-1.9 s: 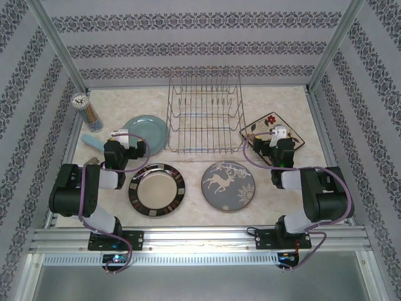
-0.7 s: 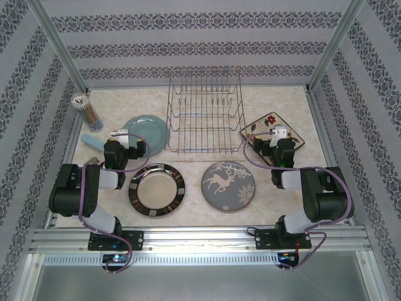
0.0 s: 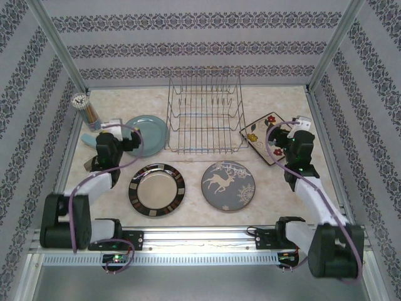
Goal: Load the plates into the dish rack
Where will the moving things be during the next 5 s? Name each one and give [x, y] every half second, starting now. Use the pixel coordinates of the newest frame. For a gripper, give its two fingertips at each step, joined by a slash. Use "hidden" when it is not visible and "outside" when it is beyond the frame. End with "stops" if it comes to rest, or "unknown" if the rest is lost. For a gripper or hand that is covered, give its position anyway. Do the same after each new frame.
robot's left gripper: [113, 130]/[135, 130] [95, 113]/[116, 104] [126, 101]/[148, 95] [151, 118]/[172, 119] stops
robot's right gripper: [275, 124]/[297, 130] [285, 136]/[300, 152] [278, 146]/[289, 164] [274, 149]/[283, 163] [275, 147]/[281, 160] [278, 147]/[283, 158] [278, 148]/[282, 157] stops

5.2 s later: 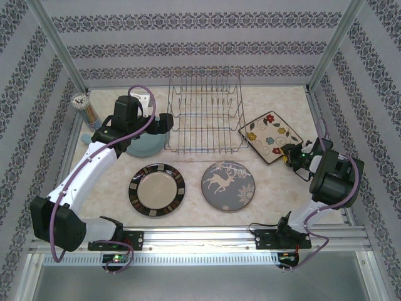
square floral plate: [271, 137] [269, 135] [270, 134] [272, 135] [274, 134] [275, 135] [275, 135] [276, 134] [277, 134] stops
robot's left gripper: [149, 117]/[170, 119] [149, 117]/[170, 119] [149, 117]/[170, 119] [149, 117]/[170, 119] [149, 118]/[171, 119] [149, 117]/[171, 119] [149, 117]/[171, 119] [150, 118]/[171, 119] [156, 119]/[177, 120] [163, 120]/[184, 122] [162, 120]/[183, 122]
robot's right gripper: [280, 148]/[282, 153] [281, 149]/[281, 150] [281, 147]/[281, 148] [283, 147]/[283, 147] [286, 145]/[286, 145] [287, 146]/[287, 146] [286, 146]/[286, 146] [287, 145]/[287, 145] [289, 143]/[289, 143] stops

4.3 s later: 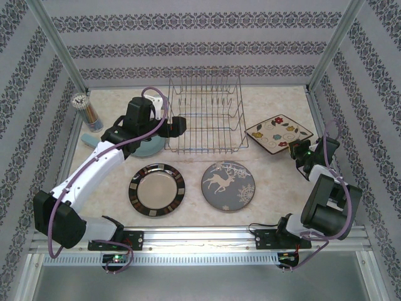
square floral plate: [279, 134] [279, 132] [279, 131] [279, 130] [280, 127] [281, 124] [281, 121] [282, 117] [283, 113] [285, 109] [286, 105]
robot's left gripper: [163, 120]/[184, 123] [163, 120]/[183, 122] [162, 120]/[183, 122] [162, 120]/[183, 122] [162, 120]/[183, 122] [162, 120]/[183, 122] [164, 121]/[185, 122] [193, 123]/[212, 118] [220, 124]/[236, 113] [236, 128]/[251, 115] [248, 131]/[260, 115]
robot's right gripper: [289, 143]/[289, 143] [289, 142]/[289, 142] [289, 141]/[289, 142] [290, 138]/[290, 138] [292, 134]/[292, 134] [293, 131]/[293, 131] [294, 129]/[294, 129] [296, 124]/[296, 124] [298, 120]/[298, 121] [299, 117]/[299, 117] [300, 113]/[300, 113]

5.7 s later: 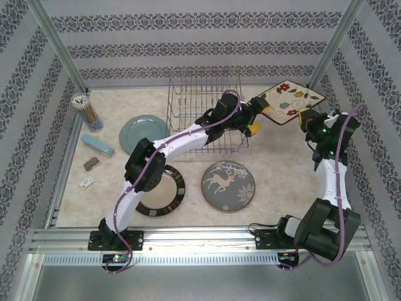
square floral plate: [286, 102] [286, 101] [284, 102] [284, 102] [284, 102] [284, 102] [283, 104] [282, 105] [280, 105] [273, 104] [262, 104]
robot's left gripper: [260, 125]/[269, 107] [264, 121]/[271, 105] [266, 118]/[270, 108] [268, 113]/[269, 108] [268, 111]/[269, 109] [268, 111]/[268, 109] [266, 113]/[267, 111] [264, 113]/[265, 111] [263, 112]/[264, 110] [258, 110]/[259, 108] [246, 108]/[247, 107]
robot's right gripper: [300, 110]/[300, 110] [301, 110]/[301, 110] [298, 110]/[298, 110] [298, 111]/[298, 111] [297, 113]/[297, 113] [296, 114]/[296, 114] [296, 109]/[295, 120] [295, 107]/[293, 123] [293, 107]/[292, 124] [292, 108]/[292, 124] [293, 110]/[295, 126]

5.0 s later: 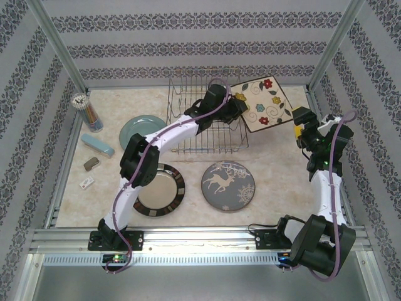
square floral plate: [262, 104] [252, 98] [239, 103] [231, 103] [226, 106] [225, 107] [226, 107] [227, 106] [226, 107] [225, 110] [228, 114]
robot's left gripper: [246, 108]/[247, 107] [233, 99]/[234, 98] [221, 103]/[222, 103] [212, 101]/[213, 101] [206, 105]/[207, 105] [206, 108]/[207, 107] [208, 105]/[209, 105] [207, 104]/[208, 104] [206, 103]/[208, 103] [201, 97]/[208, 95] [177, 80]/[188, 76]
robot's right gripper: [293, 110]/[295, 126] [295, 102]/[302, 117] [284, 99]/[293, 113] [265, 97]/[277, 106] [253, 103]/[264, 108] [246, 105]/[255, 108] [244, 106]/[248, 108] [243, 106]/[244, 106] [243, 106]/[243, 106] [242, 108]/[242, 109] [244, 113]/[244, 114]

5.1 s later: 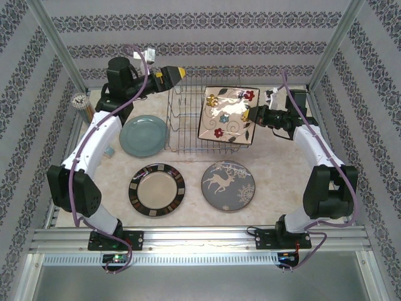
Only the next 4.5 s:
square floral plate: [229, 115] [229, 112] [231, 113] [232, 113] [234, 107] [230, 97] [229, 83] [227, 69] [230, 64] [233, 66]
robot's left gripper: [173, 76]/[184, 72] [170, 79]/[180, 75] [164, 78]/[175, 74] [156, 85]/[170, 82] [154, 90]/[169, 87] [149, 91]/[163, 87] [147, 91]/[160, 86] [144, 91]/[156, 85] [142, 90]/[154, 84] [142, 90]/[153, 83]
robot's right gripper: [245, 114]/[245, 114] [245, 111]/[245, 111] [245, 112]/[246, 112] [243, 112]/[244, 113] [245, 107]/[246, 107] [240, 95]/[242, 95] [238, 82]/[239, 82] [233, 76]/[234, 76] [237, 66]/[238, 66] [238, 71]/[239, 71]

